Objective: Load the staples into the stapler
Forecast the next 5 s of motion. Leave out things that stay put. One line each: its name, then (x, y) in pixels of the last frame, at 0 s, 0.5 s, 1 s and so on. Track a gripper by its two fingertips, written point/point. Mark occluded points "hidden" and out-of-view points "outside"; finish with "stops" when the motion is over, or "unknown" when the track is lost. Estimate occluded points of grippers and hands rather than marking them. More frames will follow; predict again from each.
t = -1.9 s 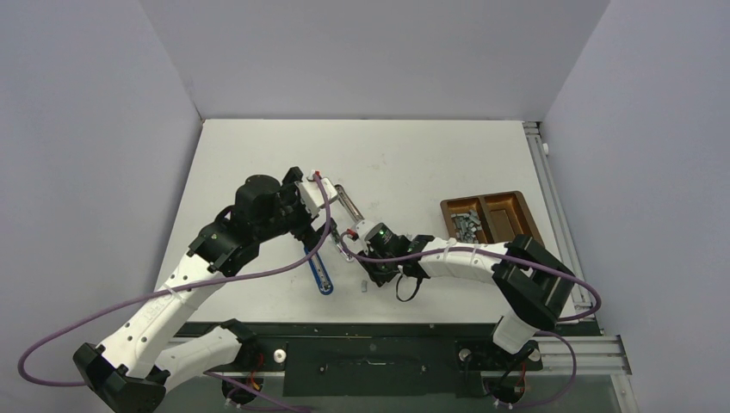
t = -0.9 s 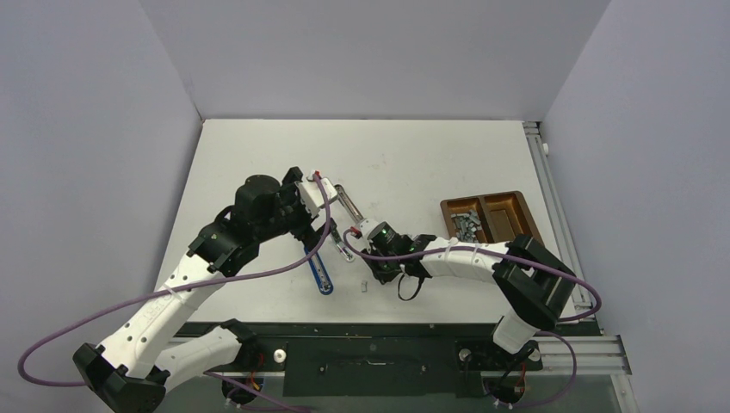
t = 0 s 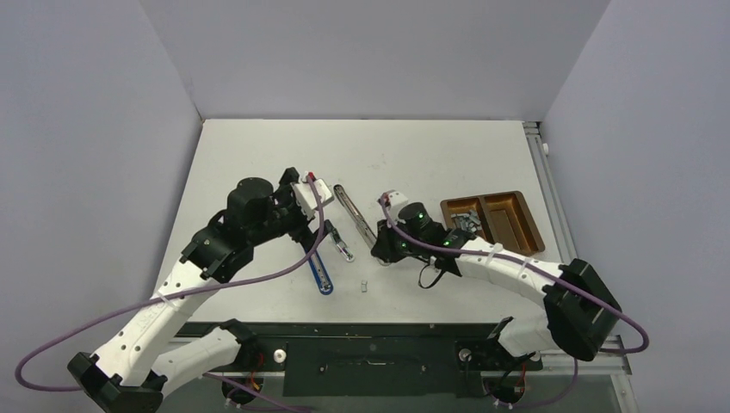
robot's left gripper: (311, 193)/(334, 226) (326, 189)/(344, 228) (347, 186)/(358, 223) (358, 197)/(362, 220) (361, 204)/(362, 215) (362, 207)/(362, 210) (364, 218)/(365, 221) (384, 269)/(383, 271) (395, 281)/(393, 282) (390, 284)/(388, 285) (389, 286)/(383, 290)
robot's right gripper: (373, 252)/(376, 251) (365, 209)/(367, 208) (363, 203)/(363, 202) (361, 206)/(361, 205) (360, 207)/(359, 206) (361, 207)/(360, 206) (368, 207)/(365, 204) (400, 183)/(412, 184) (416, 189)/(432, 193) (422, 191)/(437, 195) (426, 189)/(441, 194)

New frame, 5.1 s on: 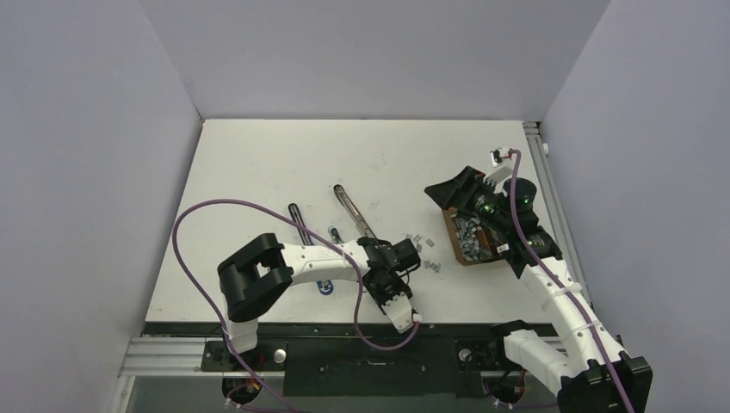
robot's left gripper: (389, 285)/(381, 291) (386, 243)/(374, 262) (337, 188)/(350, 227) stops
robot's right gripper: (427, 189)/(442, 194) (414, 206)/(432, 211) (395, 238)/(416, 240) (392, 242)/(413, 243) (391, 242)/(411, 243) (394, 239)/(410, 239) (397, 243)/(409, 242) (398, 242)/(413, 242) (395, 237)/(410, 237) stops

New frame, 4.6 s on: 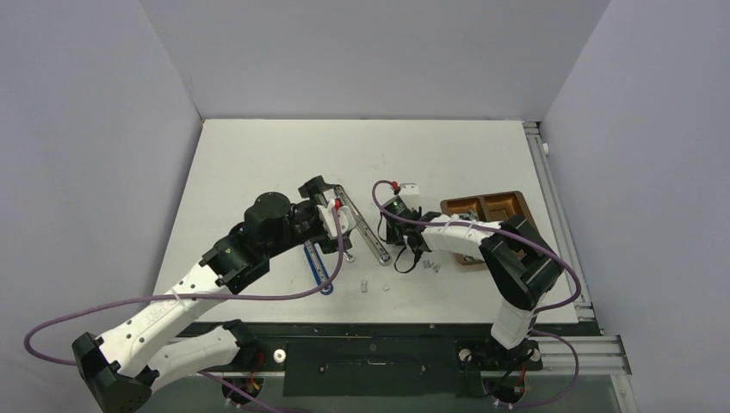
long grey staple strip: hidden hidden hidden (375, 209) (366, 213) (362, 216) (361, 217) (371, 232) (389, 265) hidden hidden
robot's left gripper: (336, 186)/(353, 224) (335, 186)/(352, 224) (341, 192)/(354, 230) (354, 197)/(356, 228) (360, 196)/(362, 215) (361, 203)/(361, 212) (360, 209)/(360, 211) (364, 228)/(363, 230) (402, 268)/(398, 269) (401, 280)/(397, 281) (407, 285)/(400, 285)
robot's right gripper: (394, 236)/(407, 236) (400, 237)/(405, 237) (400, 220)/(405, 220) (376, 210)/(379, 210) (366, 211)/(367, 212) (360, 218)/(360, 220) (358, 218)/(358, 219) (371, 206)/(377, 211) (399, 196)/(415, 201) (412, 195)/(430, 200) (422, 203)/(440, 209)

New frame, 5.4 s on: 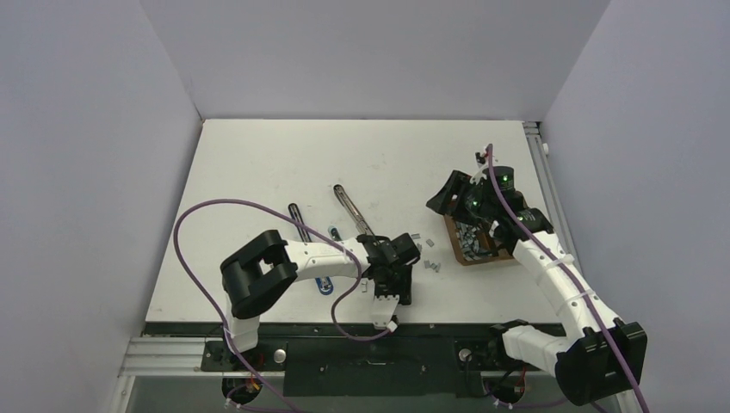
robot's left gripper: (410, 281)/(397, 282) (404, 222)/(382, 240) (365, 206)/(356, 234) (361, 207)/(354, 236) (361, 207)/(354, 236) (361, 207)/(354, 236) (361, 208)/(354, 237) (360, 210)/(353, 239) (346, 202)/(347, 238) (309, 170)/(328, 204) (300, 165)/(323, 195)
robot's right gripper: (428, 204)/(446, 211) (413, 225)/(431, 229) (405, 236)/(424, 240) (403, 237)/(422, 241) (402, 238)/(421, 242) (399, 231)/(418, 234) (392, 225)/(410, 227) (397, 227)/(415, 229) (389, 222)/(407, 223) (401, 221)/(418, 223) (404, 241)/(423, 242)

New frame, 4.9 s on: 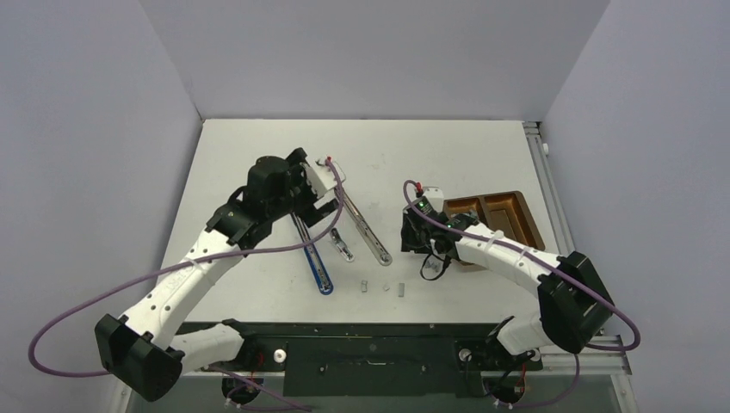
robot's left gripper: (306, 170)/(327, 202) (213, 174)/(249, 182) (212, 210)/(246, 211) (224, 210)/(257, 210) (228, 213)/(260, 215) (227, 211)/(259, 215) (227, 211)/(259, 215) (226, 210)/(258, 214) (225, 206)/(257, 211) stops
robot's right gripper: (406, 245)/(425, 246) (396, 226)/(410, 227) (402, 245)/(430, 248) (395, 281)/(410, 279) (396, 289)/(410, 286) (399, 286)/(408, 284) (399, 287)/(407, 284) (401, 284)/(407, 282) (400, 256)/(406, 254) (394, 254)/(399, 252) (385, 260)/(390, 257)

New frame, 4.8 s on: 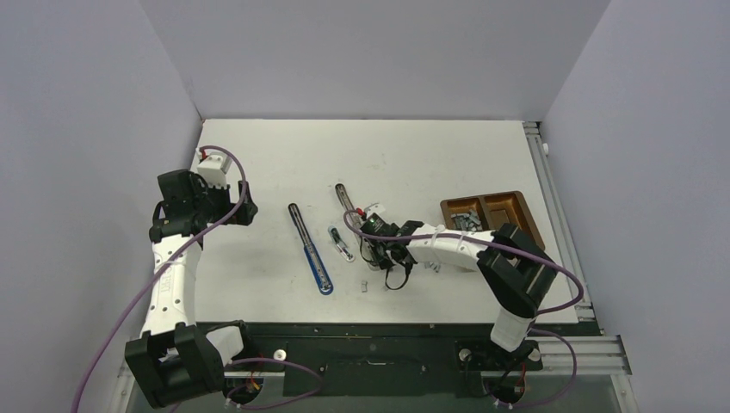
robot's left gripper: (224, 203)/(256, 208) (224, 201)/(256, 206) (263, 177)/(291, 189) (254, 178)/(284, 181) (246, 180)/(277, 183) stops
robot's right gripper: (385, 261)/(390, 259) (389, 249)/(394, 247) (386, 237)/(392, 236) (339, 201)/(344, 200) (325, 208)/(330, 206) (332, 206)/(337, 205) (346, 205)/(351, 204) (359, 193)/(364, 193) (393, 240)/(398, 239) (393, 247)/(398, 246) (388, 250)/(400, 247)

